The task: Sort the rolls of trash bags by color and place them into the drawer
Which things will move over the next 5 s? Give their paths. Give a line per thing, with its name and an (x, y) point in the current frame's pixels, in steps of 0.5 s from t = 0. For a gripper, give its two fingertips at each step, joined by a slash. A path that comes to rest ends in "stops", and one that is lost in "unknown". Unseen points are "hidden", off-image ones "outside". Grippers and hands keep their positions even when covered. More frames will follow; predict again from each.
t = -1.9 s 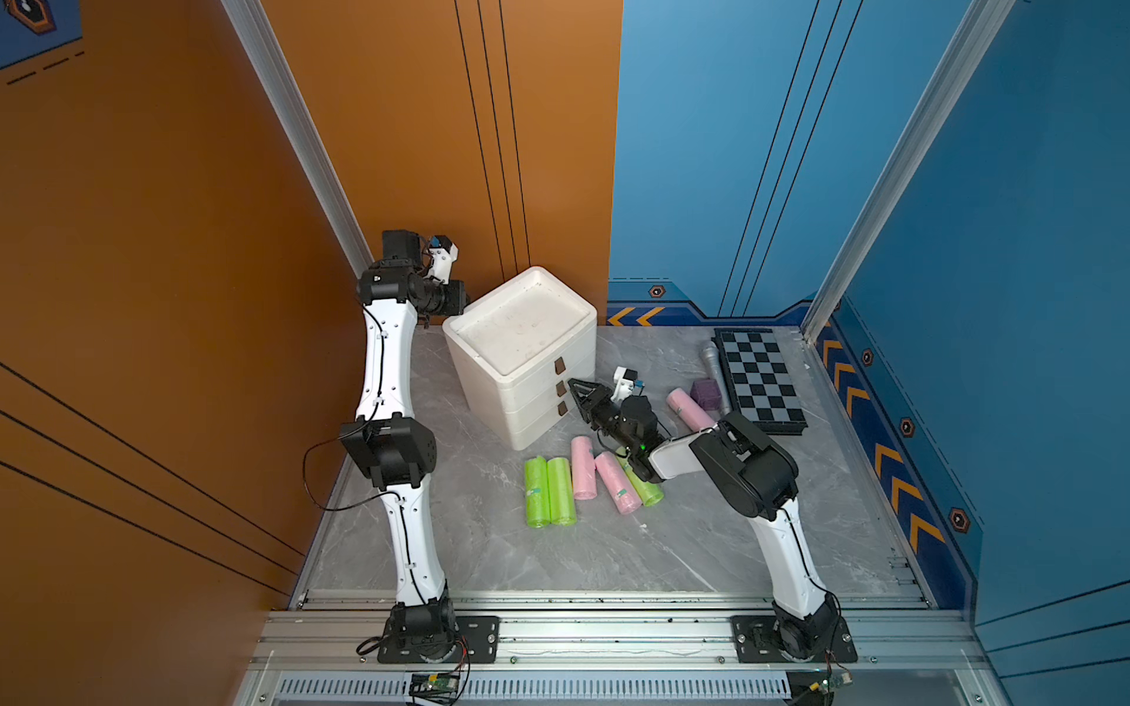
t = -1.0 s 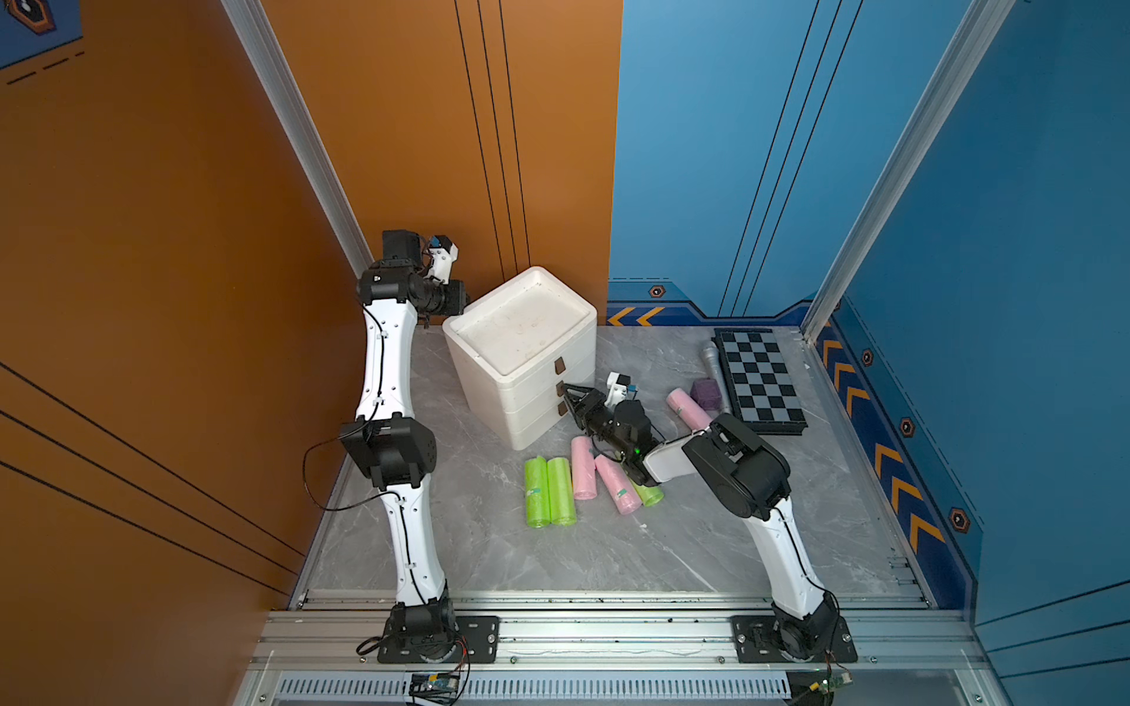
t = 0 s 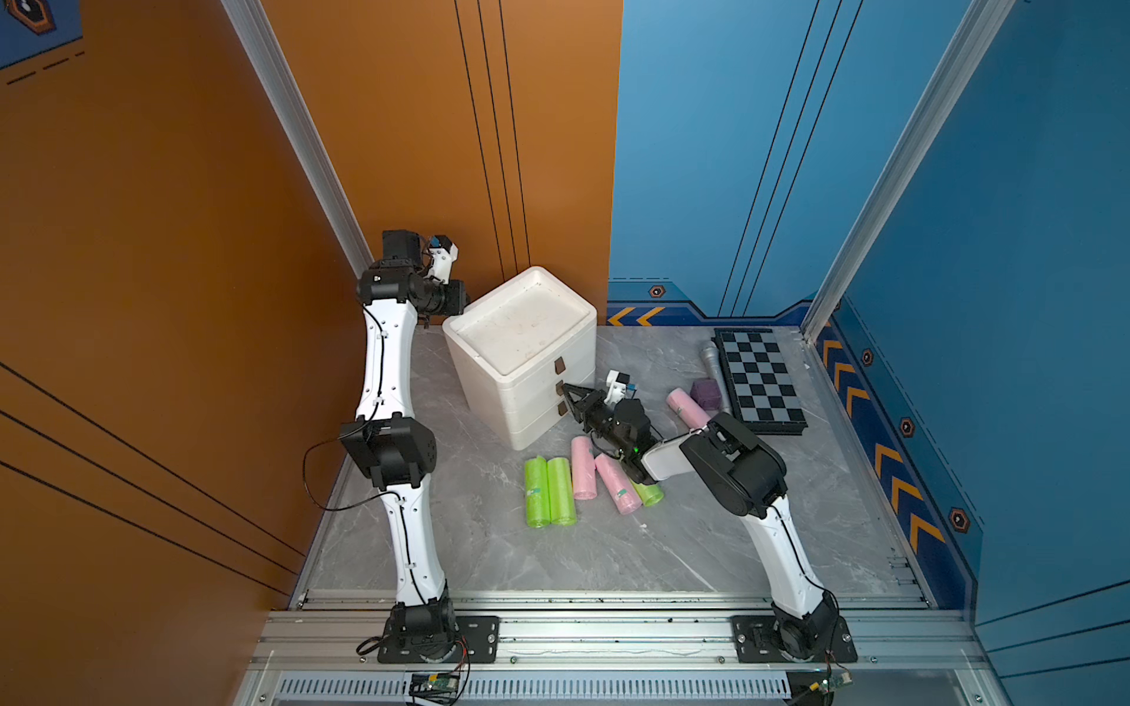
white middle drawer: (537, 376) (539, 378) (544, 383) (555, 391) (564, 397) (570, 402) stops
robot's right gripper: (563, 386)/(563, 388) (567, 390)/(567, 391) (573, 396)/(573, 396) (587, 406)/(587, 406) (599, 414)/(599, 415) (606, 421)/(606, 422) (611, 424)/(611, 424) (613, 432)/(618, 440) (628, 427)/(647, 431) (611, 475)/(634, 473) (604, 487)/(626, 483)

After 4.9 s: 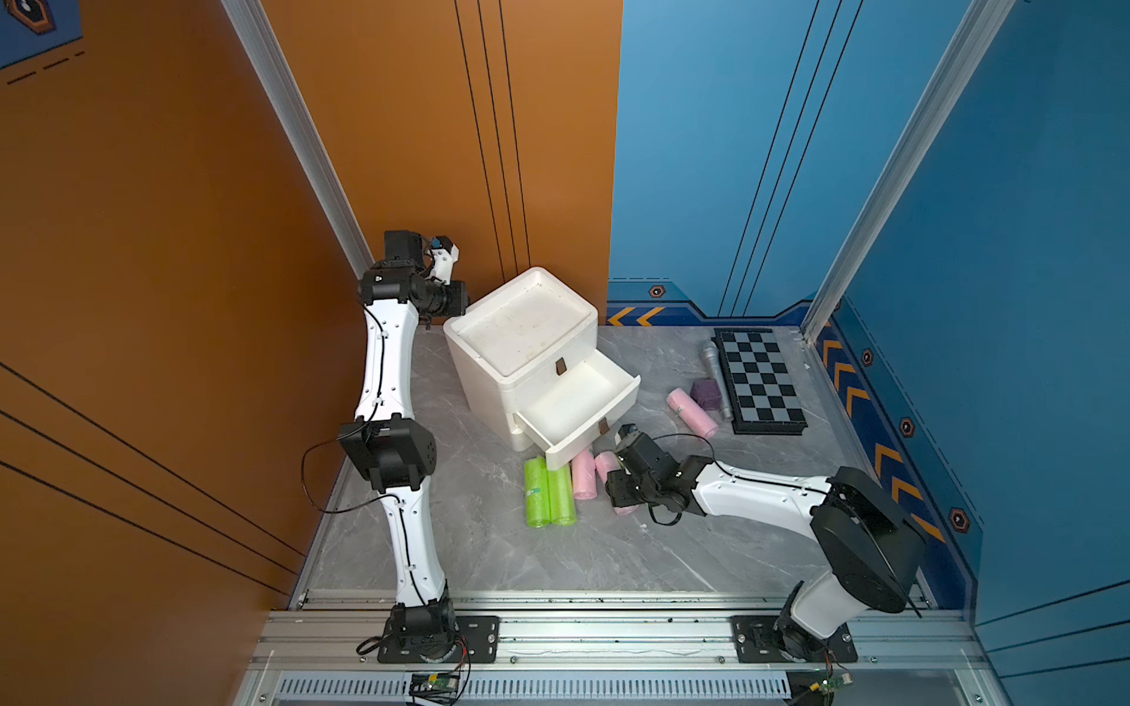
pink trash bag roll: (616, 484) (611, 485) (629, 482) (605, 428) (588, 394) (580, 390) (566, 397) (554, 400) stops
robot's right gripper: (607, 488)/(629, 484) (603, 488)/(621, 484) (619, 483)/(636, 483) (605, 427)/(615, 437) (580, 378)/(586, 391) (572, 375)/(580, 390) (569, 382)/(580, 402) (568, 377)/(580, 394) (605, 428)/(625, 436) (587, 469)/(612, 469) (574, 479)/(599, 477)

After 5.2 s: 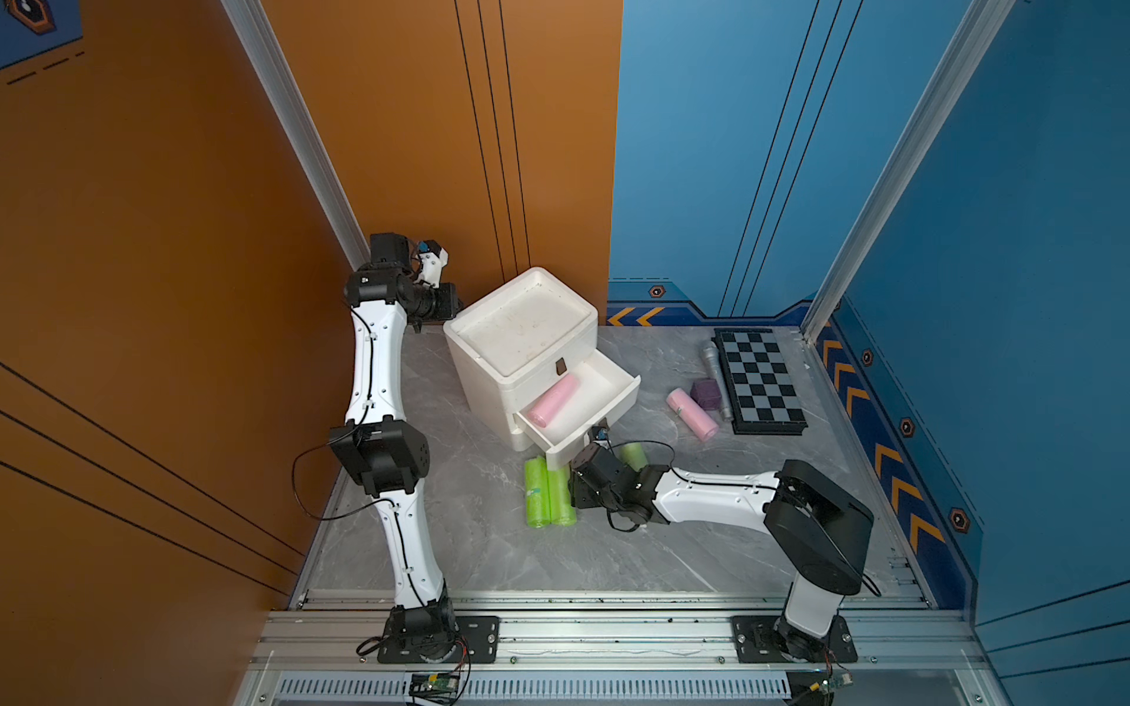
pink trash bag roll: (583, 468) (584, 469) (593, 472) (614, 485) (628, 467) (618, 418) (596, 391) (583, 394) (572, 410) (567, 418) (567, 418)
robot's right gripper: (570, 484)/(595, 482) (574, 483)/(598, 482) (582, 483)/(600, 483) (611, 500)/(628, 502) (623, 485)/(637, 490) (620, 425)/(631, 434) (586, 386)/(594, 398) (575, 395)/(584, 410) (569, 388)/(579, 407) (597, 364)/(614, 380) (679, 375)/(707, 380)

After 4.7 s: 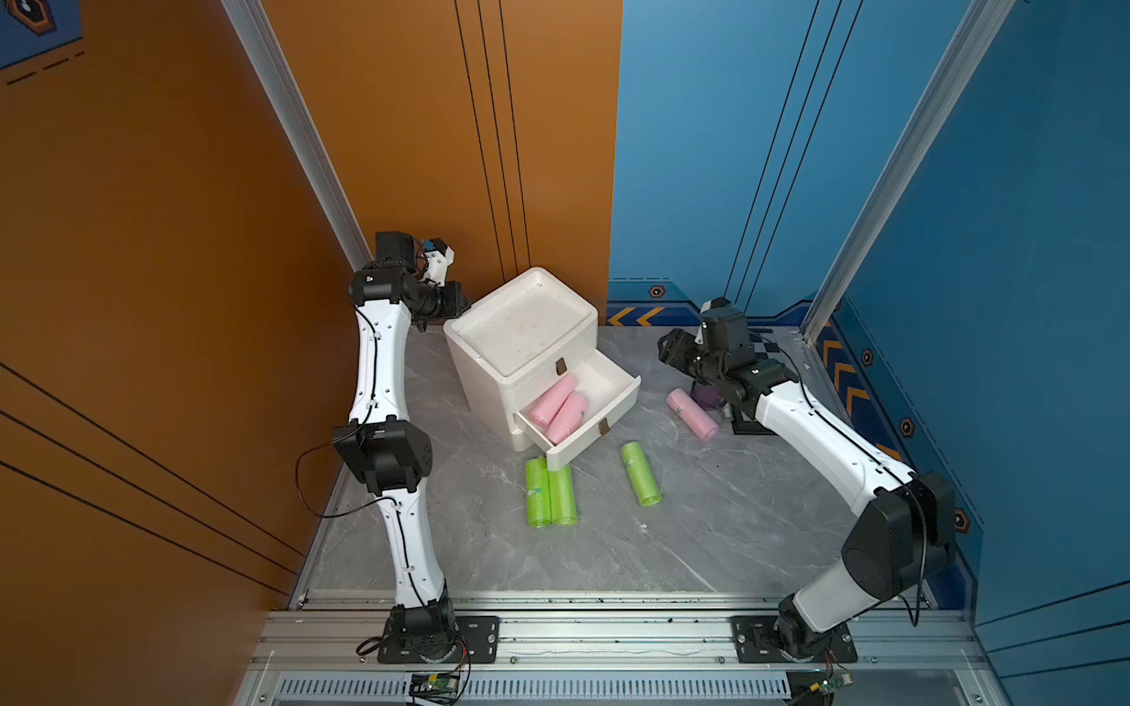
pink trash bag roll: (692, 415) (692, 415) (692, 415) (692, 416) (690, 418) (690, 418) (689, 418) (687, 417) (678, 414) (661, 389) (613, 385)
robot's right gripper: (658, 342)/(682, 354) (674, 395)/(702, 396) (675, 402)/(702, 400) (676, 406)/(703, 402) (678, 423)/(705, 418) (684, 413)/(711, 409) (680, 418)/(704, 414) (678, 429)/(698, 427) (672, 430)/(687, 430) (652, 396)/(665, 402) (591, 386)/(599, 396)

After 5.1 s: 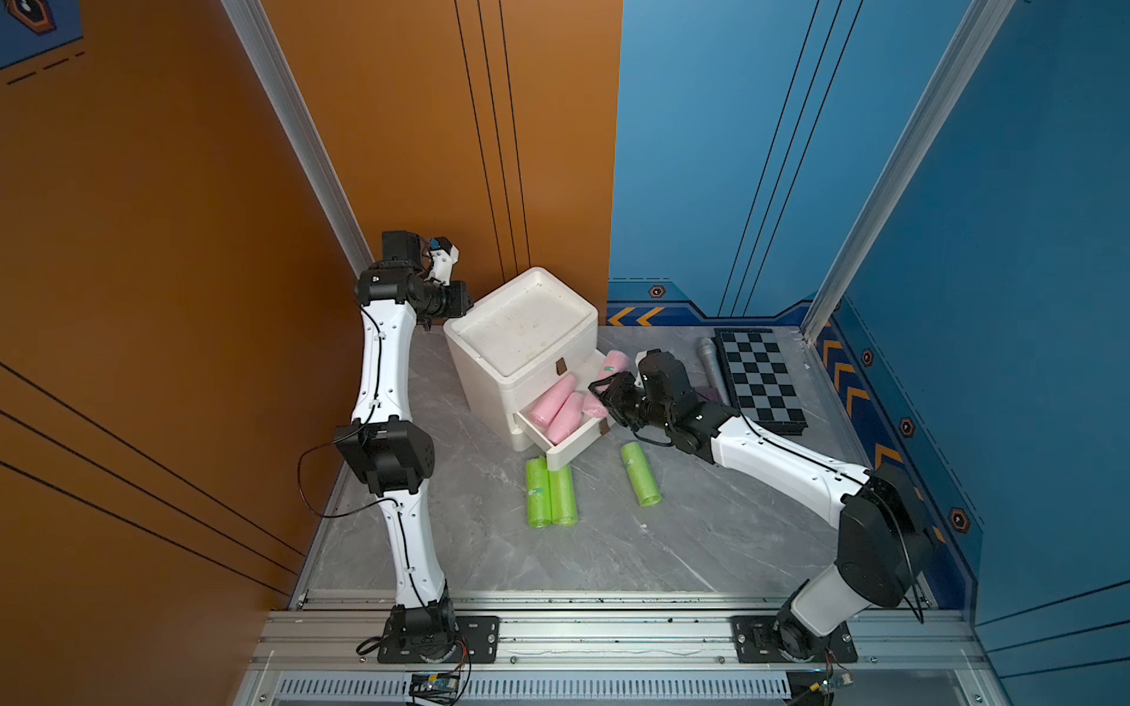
pink trash bag roll: (606, 385) (592, 388) (580, 395) (581, 399) (579, 402) (581, 408) (588, 411) (588, 411) (588, 411) (587, 407) (582, 399)
robot's right gripper: (590, 386)/(599, 397) (576, 387)/(587, 401) (578, 386)/(592, 404) (573, 380)/(585, 394) (565, 382)/(578, 395) (560, 397)/(574, 409) (608, 385)/(621, 398) (628, 421)/(631, 423) (619, 423)/(619, 423) (607, 428)/(607, 428) (598, 420)/(598, 420)

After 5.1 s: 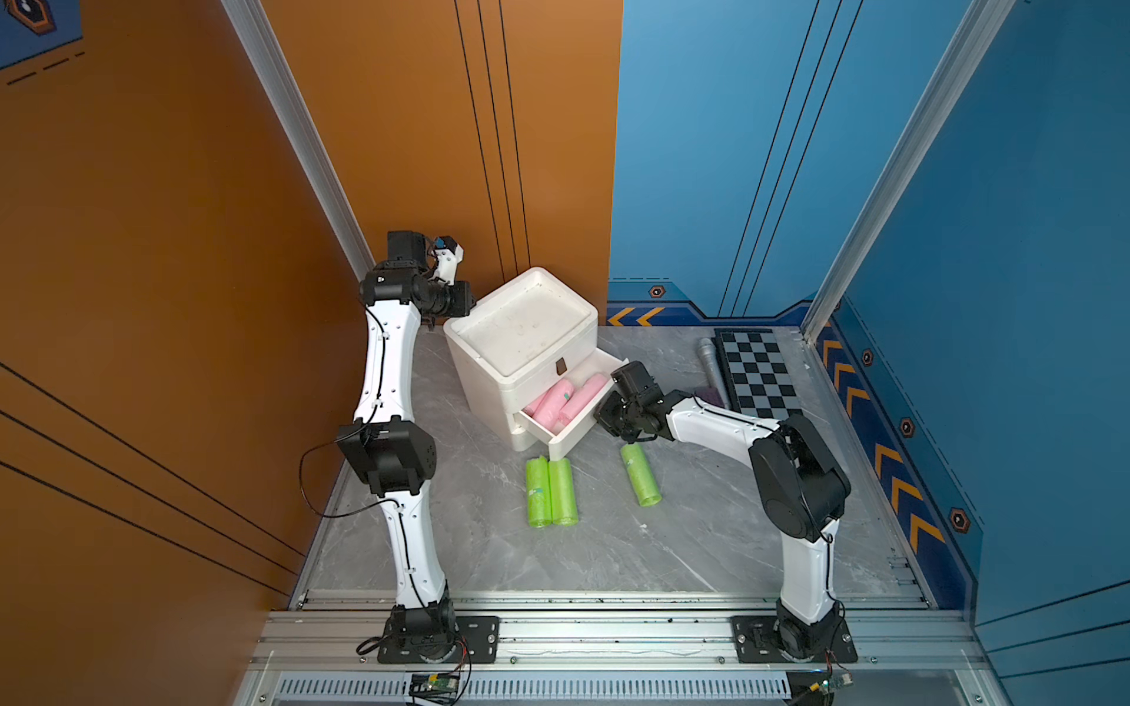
white middle drawer: (569, 397) (542, 381) stops
robot's right gripper: (597, 420)/(598, 420) (565, 396)/(565, 396) (560, 395)/(560, 396) (574, 406)/(586, 417) (572, 407)/(582, 418) (571, 410)/(582, 423) (564, 411)/(575, 425) (561, 404)/(569, 416) (561, 401)/(565, 410) (562, 400)/(563, 404) (565, 399)/(566, 401)

